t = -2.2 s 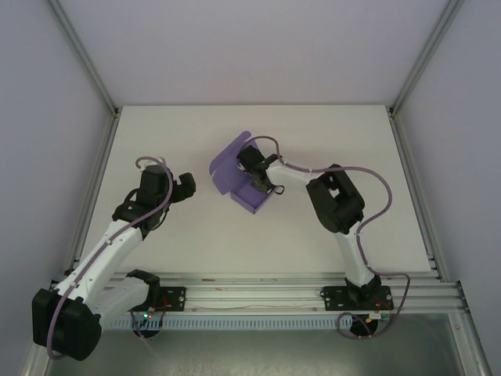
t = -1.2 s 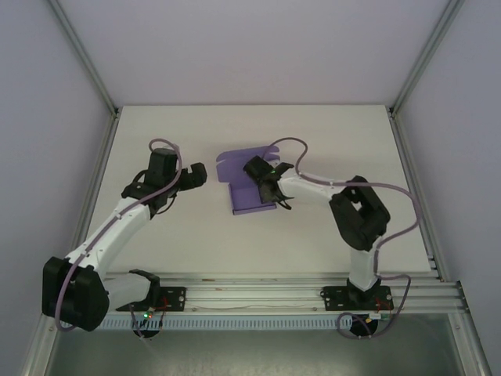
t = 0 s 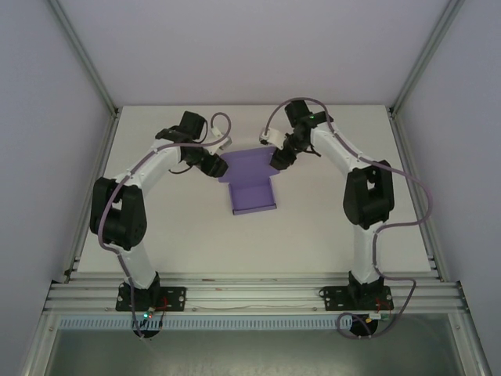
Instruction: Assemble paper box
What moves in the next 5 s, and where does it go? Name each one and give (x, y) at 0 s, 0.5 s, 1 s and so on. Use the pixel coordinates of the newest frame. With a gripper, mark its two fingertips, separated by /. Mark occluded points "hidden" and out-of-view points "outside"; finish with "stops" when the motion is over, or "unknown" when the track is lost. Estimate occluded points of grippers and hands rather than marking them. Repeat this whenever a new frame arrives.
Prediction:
purple paper box: (250, 179) (250, 179) (247, 166) (250, 164) (254, 162) (257, 160) (262, 158) (261, 161) (261, 161) (265, 169) (263, 177)
robot's left gripper: (220, 163)/(227, 169) (225, 167)/(225, 167) (228, 152)/(228, 152) (236, 149)/(236, 149) (239, 147)/(239, 147) (239, 151)/(239, 151) (241, 152)/(241, 152) (241, 151)/(241, 151) (245, 151)/(245, 151) (251, 157)/(251, 157) (250, 170)/(251, 170)
robot's right gripper: (270, 164)/(271, 155) (271, 165)/(271, 164) (269, 156)/(269, 156) (269, 153)/(269, 153) (269, 152)/(270, 152) (272, 149)/(272, 149) (274, 143)/(274, 143) (273, 145)/(274, 145) (274, 149)/(274, 149) (282, 157)/(283, 157) (282, 164)/(283, 164)

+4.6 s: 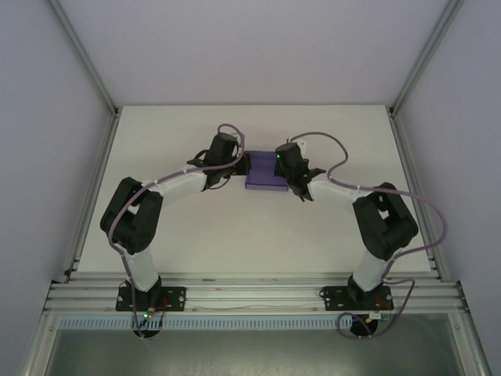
purple paper box: (266, 171) (262, 179) (260, 183) (259, 185) (259, 187) (260, 192) (262, 198) (264, 199) (266, 204) stops
robot's left gripper: (252, 162)/(252, 162) (251, 177)/(252, 177) (241, 183)/(254, 184) (218, 162)/(243, 161) (233, 170)/(249, 164) (236, 185)/(248, 179) (241, 184)/(254, 181) (241, 182)/(254, 180) (240, 179)/(254, 177) (225, 195)/(244, 192) (244, 205)/(252, 202)
robot's right gripper: (283, 160)/(283, 160) (278, 166)/(278, 166) (274, 170)/(275, 170) (275, 171)/(275, 171) (274, 172)/(274, 172) (277, 193)/(284, 190) (274, 188)/(299, 178) (265, 154)/(287, 148) (277, 191)/(290, 188) (277, 191)/(288, 190) (275, 196)/(288, 196)

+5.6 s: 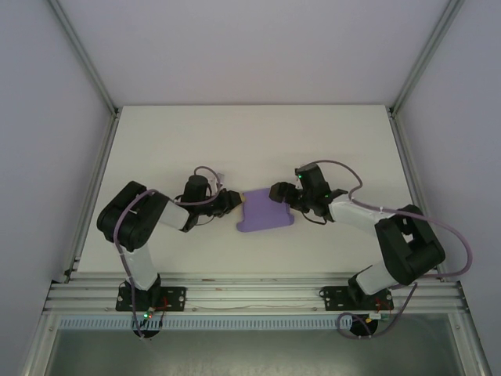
purple paper box: (266, 210) (265, 208) (271, 191) (273, 189) (276, 186) (278, 183) (274, 195) (269, 203) (265, 210) stops
robot's left gripper: (244, 201)/(246, 199) (244, 201)/(247, 199) (243, 161)/(262, 172) (252, 178)/(263, 207) (254, 177)/(261, 200) (257, 181)/(261, 195) (255, 186)/(258, 198) (250, 205)/(251, 217) stops
robot's right gripper: (269, 196)/(286, 198) (264, 198)/(272, 200) (274, 182)/(281, 186) (278, 172)/(283, 181) (278, 176)/(282, 186) (277, 173)/(283, 186) (289, 162)/(305, 178) (299, 173)/(323, 165) (281, 194)/(291, 179) (284, 201)/(290, 191) (284, 192)/(284, 192)

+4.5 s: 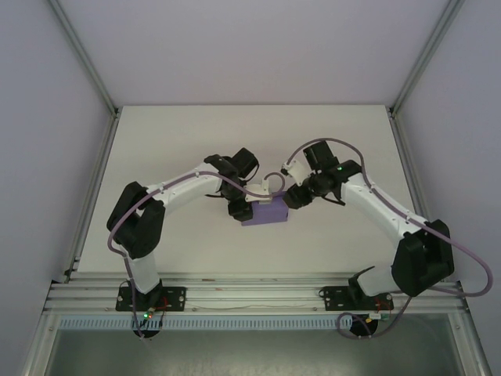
purple paper box: (265, 209) (265, 209) (265, 208) (265, 207) (265, 206) (263, 207) (262, 206) (262, 206) (263, 206) (265, 213) (268, 220)
robot's left gripper: (250, 206)/(250, 217) (250, 205)/(250, 217) (250, 205)/(251, 217) (251, 204)/(252, 216) (251, 200)/(253, 217) (245, 179)/(258, 204) (232, 189)/(242, 197) (241, 193)/(241, 193) (243, 195)/(243, 195) (246, 195)/(246, 195) (248, 209)/(248, 209)
robot's right gripper: (284, 201)/(289, 191) (284, 192)/(284, 192) (283, 192)/(283, 192) (283, 189)/(283, 189) (283, 190)/(283, 190) (282, 192)/(283, 192) (282, 194)/(282, 194) (283, 194)/(283, 194) (284, 197)/(284, 197) (286, 199)/(286, 199) (288, 207)/(288, 206)

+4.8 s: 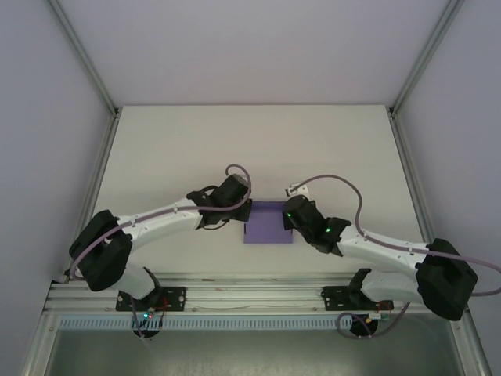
purple paper box: (268, 222) (269, 215) (269, 211) (268, 207) (268, 204) (270, 206) (270, 207) (270, 210) stops
robot's left gripper: (247, 207)/(247, 207) (247, 203)/(247, 203) (246, 192)/(247, 192) (248, 193)/(248, 193) (248, 194)/(248, 194) (249, 194)/(249, 194) (248, 195)/(251, 196) (237, 195)/(256, 208) (243, 203)/(262, 224) (239, 189)/(260, 198) (250, 204)/(258, 208)
robot's right gripper: (287, 206)/(287, 206) (286, 197)/(286, 197) (284, 185)/(284, 185) (286, 189)/(286, 189) (283, 198)/(300, 193) (281, 183)/(296, 181) (287, 194)/(298, 193) (286, 192)/(297, 191) (286, 191)/(294, 191) (286, 190)/(293, 190) (287, 192)/(290, 192)

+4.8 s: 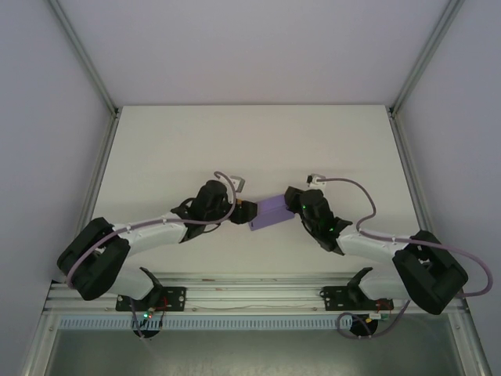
purple paper box: (271, 211) (271, 211) (270, 211) (270, 212) (269, 212) (270, 212) (274, 201) (277, 189) (281, 177) (278, 180) (275, 182)
robot's left gripper: (245, 202)/(258, 207) (252, 203)/(256, 205) (243, 197)/(259, 203) (215, 177)/(241, 182) (200, 193)/(227, 195) (228, 203)/(248, 207) (246, 206)/(254, 208) (236, 200)/(253, 202) (195, 190)/(222, 188) (191, 193)/(218, 191) (190, 190)/(217, 189)
robot's right gripper: (287, 192)/(292, 192) (287, 192)/(289, 192) (287, 193)/(292, 192) (273, 199)/(291, 185) (274, 221)/(271, 191) (279, 222)/(274, 196) (279, 220)/(277, 204) (280, 200)/(281, 189) (281, 180)/(283, 170) (277, 203)/(279, 177) (273, 206)/(280, 179)

